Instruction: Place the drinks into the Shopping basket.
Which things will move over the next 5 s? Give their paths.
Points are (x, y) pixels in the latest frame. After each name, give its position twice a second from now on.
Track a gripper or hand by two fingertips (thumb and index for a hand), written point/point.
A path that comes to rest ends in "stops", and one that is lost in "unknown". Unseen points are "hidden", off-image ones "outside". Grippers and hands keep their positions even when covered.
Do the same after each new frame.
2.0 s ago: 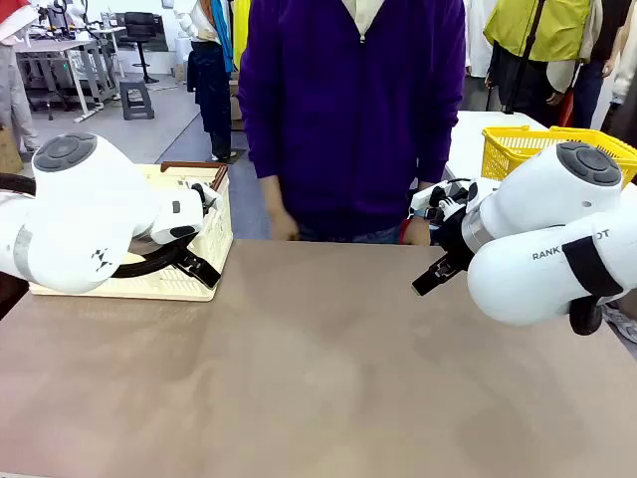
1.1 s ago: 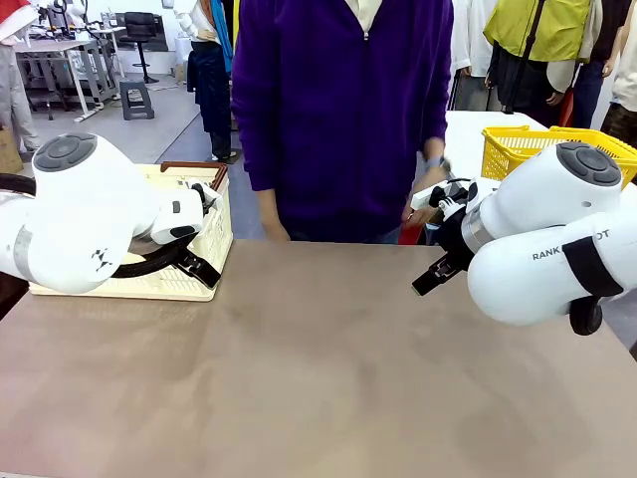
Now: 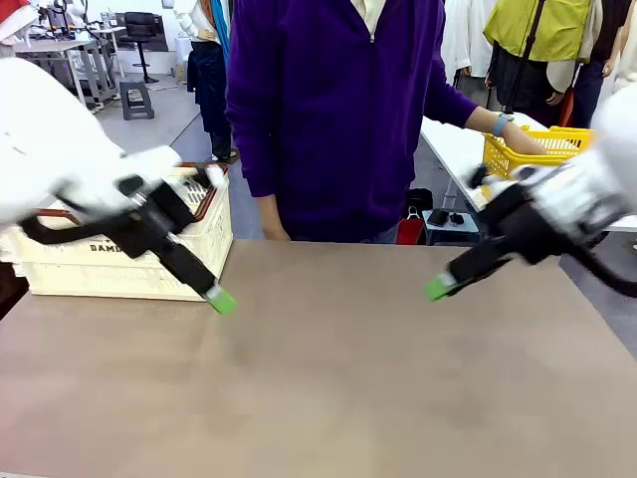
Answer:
blue Pocari Sweat can: hidden (544, 123) (480, 133) (355, 201) (252, 305) (210, 348) stops
hand on the left: (291, 241)/(283, 254) (297, 238)/(292, 247) (347, 202)/(352, 218) (354, 204)/(360, 223) (270, 316)/(242, 335) (272, 306)/(244, 322) (316, 234)/(308, 247) (297, 236)/(289, 249) (279, 239)/(270, 252) (268, 241)/(259, 254) (290, 242)/(281, 254)
hand on the right: (542, 169)/(555, 176) (537, 127)/(559, 122) (470, 120)/(494, 123) (373, 170)/(382, 182) (395, 211)/(401, 219) (408, 234)/(415, 241) (414, 242)/(424, 249) (411, 238)/(418, 247) (407, 234)/(413, 244) (425, 215)/(431, 226) (531, 140)/(545, 145)
robot's left gripper: (229, 312)/(213, 295) (51, 199)/(50, 219) outside outside outside outside outside (108, 229)/(83, 240) (210, 293)/(176, 280) (203, 292)/(158, 292) (214, 302)/(160, 305)
robot's right gripper: (436, 292)/(418, 293) (611, 265)/(609, 237) outside outside stops

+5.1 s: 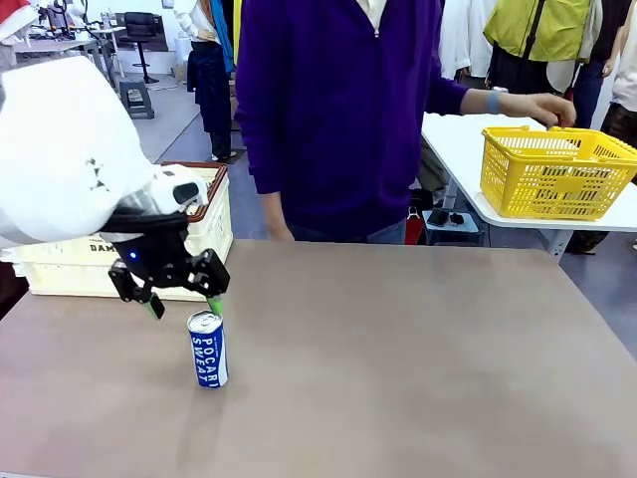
blue Pocari Sweat can: (208, 350) (208, 350) (208, 350) (207, 346) (204, 337) (138, 223) (86, 133) (95, 133) (121, 141) (145, 189) (155, 213)
green soda can: hidden hidden (545, 145) (557, 159) (552, 300) (558, 308) (563, 315) stops
hand on the left: (295, 242)/(286, 254) (308, 242)/(299, 254) (309, 242)/(300, 254) (303, 241)/(294, 251) (291, 237)/(283, 242) (289, 238)/(280, 243) (285, 238)/(276, 245) (272, 240)/(263, 251) (261, 240)/(252, 252) (258, 239)/(249, 251) (268, 240)/(260, 252)
hand on the right: (552, 125)/(567, 128) (548, 159)/(564, 162) (538, 142)/(561, 133) (549, 150)/(578, 142) (540, 290)/(581, 287) (517, 263)/(575, 265) (479, 242)/(537, 248) (398, 240)/(405, 246) (389, 240)/(395, 246) (389, 241)/(396, 246) (403, 218)/(408, 228)
robot's left gripper: (217, 310)/(163, 312) (229, 342)/(177, 341) (233, 346)/(182, 344) (227, 342)/(194, 340) (221, 326)/(190, 324) (132, 176)/(96, 178) (96, 115)/(61, 122) (103, 118)/(68, 125) (135, 127)/(107, 135) (155, 177)/(128, 183) (167, 207)/(142, 213)

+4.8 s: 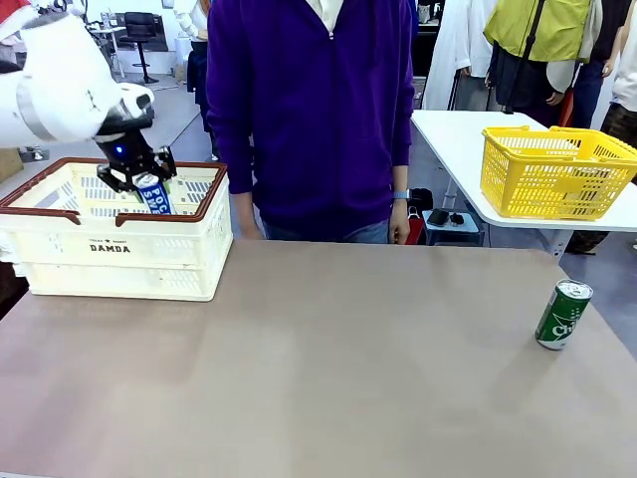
blue Pocari Sweat can: (156, 204) (154, 225) (155, 240) stops
green soda can: hidden hidden hidden hidden hidden hidden hidden hidden (556, 147) (515, 100) (409, 120)
hand on the left: (264, 240)/(255, 252) (275, 240)/(267, 253) (301, 241)/(292, 253) (304, 241)/(295, 253) (309, 241)/(300, 253) (304, 241)/(295, 253) (306, 241)/(297, 253) (303, 241)/(294, 253) (311, 241)/(302, 252) (339, 229)/(332, 240) (358, 175)/(361, 193)
hand on the right: (391, 240)/(398, 245) (421, 186)/(422, 203) (529, 132)/(532, 137) (547, 155)/(578, 157) (554, 173)/(575, 179) (560, 185)/(582, 189) (562, 186)/(588, 189) (557, 172)/(590, 175) (543, 144)/(572, 144) (502, 101)/(529, 108) (417, 101)/(410, 124)
robot's left gripper: (166, 193)/(141, 200) (163, 211)/(138, 216) (164, 190)/(122, 198) (123, 74)/(82, 111) outside outside outside stops
robot's right gripper: outside outside outside outside outside outside outside outside outside outside (634, 258)/(581, 270)

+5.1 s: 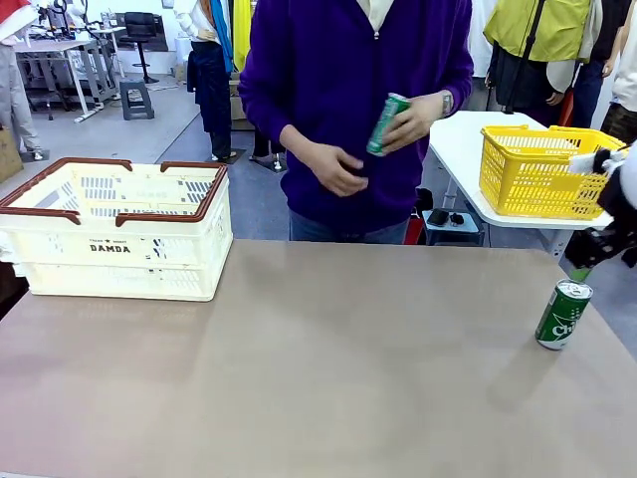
green soda can: (563, 315) (563, 315) (563, 315) (564, 296) (565, 277) (569, 265) (576, 257) (568, 250) (502, 252) (437, 254) (382, 256)
green soda can: (387, 124) (357, 102) (357, 100) (352, 116) (347, 132) (311, 191) (254, 278) (209, 348) stops
hand on the left: (361, 164)/(366, 183) (342, 87)/(366, 122) (353, 81)/(366, 117) (350, 99)/(363, 134) (347, 118)/(360, 150) (317, 181)/(316, 205) (269, 274)/(245, 285) (236, 341)/(196, 342) (262, 300)/(234, 304) (289, 260)/(273, 266) (306, 229)/(300, 236)
hand on the right: (400, 102)/(386, 127) (375, 93)/(340, 102) (379, 96)/(347, 109) (392, 157)/(377, 168) (405, 218)/(407, 227) (407, 242)/(416, 250) (402, 241)/(410, 248) (398, 237)/(405, 243) (400, 223)/(406, 231) (401, 209)/(407, 218) (401, 200)/(406, 211)
robot's right gripper: (622, 265)/(570, 275) (600, 286)/(547, 289) (589, 303)/(539, 302) (576, 305)/(543, 305) (575, 296)/(544, 296) (544, 180)/(517, 182) (396, 222)/(376, 231) outside/(626, 248) (628, 245)/(603, 240) (394, 234)/(375, 245) (417, 238)/(400, 247)

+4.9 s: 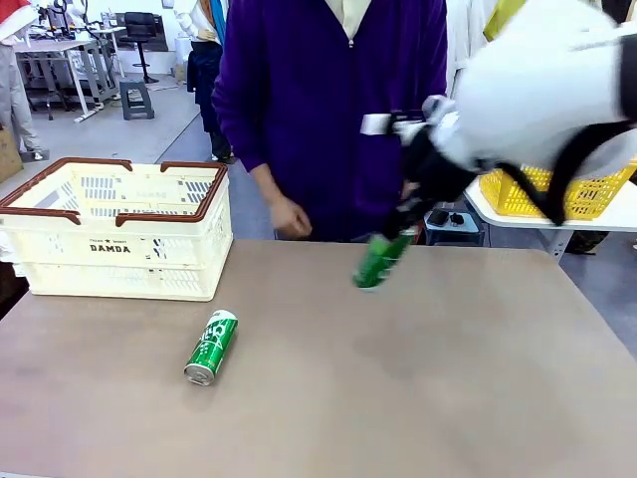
green soda can: (384, 256) (372, 255) (361, 253) (349, 254) (338, 266) (323, 280) (306, 296) (293, 309) stops
hand on the left: (310, 228)/(304, 235) (291, 232)/(284, 240) (273, 236)/(265, 245) (259, 239)/(251, 249) (265, 238)/(257, 247) outside outside outside outside (292, 240)/(283, 252) (291, 240)/(282, 252)
hand on the right: (402, 197)/(407, 208) (395, 213)/(401, 223) (387, 229)/(394, 237) (381, 242)/(389, 249) (381, 241)/(388, 248) (384, 241)/(390, 248) (388, 240)/(394, 249) (392, 239)/(398, 249) (397, 241)/(405, 251) (401, 243)/(411, 253) (400, 243)/(410, 253)
robot's right gripper: (383, 238)/(366, 248) (497, 247)/(480, 253) (418, 243)/(401, 254) (356, 234)/(340, 248) (352, 244)/(337, 259) (309, 262)/(296, 278) (292, 275)/(279, 290) (294, 277)/(276, 301) (375, 209)/(349, 214) (546, 241)/(547, 206) (584, 248)/(597, 204)

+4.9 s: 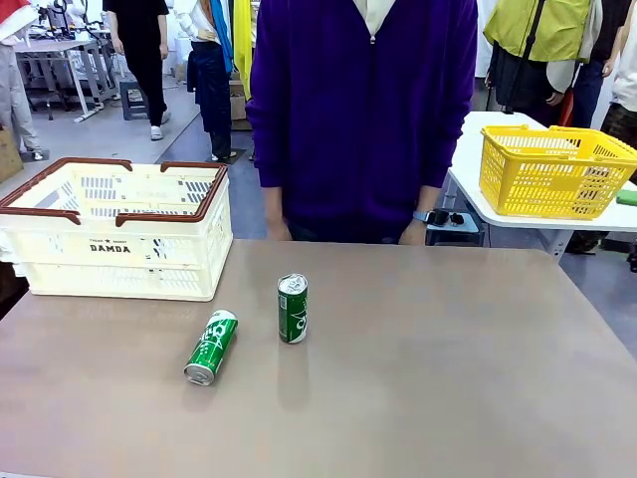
green soda can: (293, 309) (293, 309) (293, 309) (293, 309) (293, 309) (293, 309) (293, 309) (293, 309) (293, 309) (292, 309) (283, 279)
robot's left gripper: outside outside (53, 186)/(8, 241) (282, 200)/(234, 231) (310, 249)/(263, 269) (308, 271)/(259, 288) (314, 291)/(263, 296) (321, 293)/(274, 294) (312, 295)/(265, 295) (307, 298)/(273, 299) (305, 292)/(277, 293)
robot's right gripper: (595, 242)/(612, 195) (585, 248)/(598, 204) (591, 247)/(606, 202) stops

